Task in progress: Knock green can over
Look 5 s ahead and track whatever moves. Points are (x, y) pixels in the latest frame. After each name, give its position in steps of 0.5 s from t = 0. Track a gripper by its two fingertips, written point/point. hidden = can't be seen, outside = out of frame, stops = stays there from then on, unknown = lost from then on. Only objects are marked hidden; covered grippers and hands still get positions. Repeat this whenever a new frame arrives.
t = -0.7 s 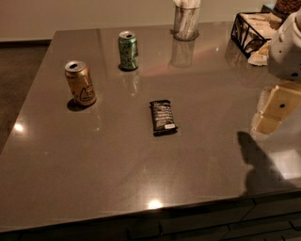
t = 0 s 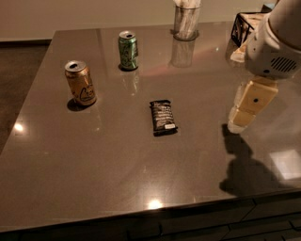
robot gripper: (234, 130)/(236, 104) (207, 114)/(212, 92) (180, 98)/(188, 79) (158, 86)/(167, 70) (139, 79)/(149, 63) (134, 70)/(144, 55) (129, 60)/(138, 47) (119, 63)/(129, 48) (111, 60)/(122, 46) (109, 56)/(119, 44) (116, 55)/(124, 45)

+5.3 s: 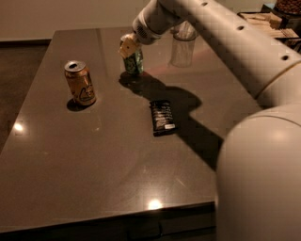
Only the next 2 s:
green can: (132, 55) (145, 62) (159, 72) (169, 81) (171, 85)
robot gripper: (120, 54)/(127, 45) (135, 64)/(141, 53) (148, 75)/(154, 64) (159, 85)/(164, 72) (159, 92)/(163, 78)

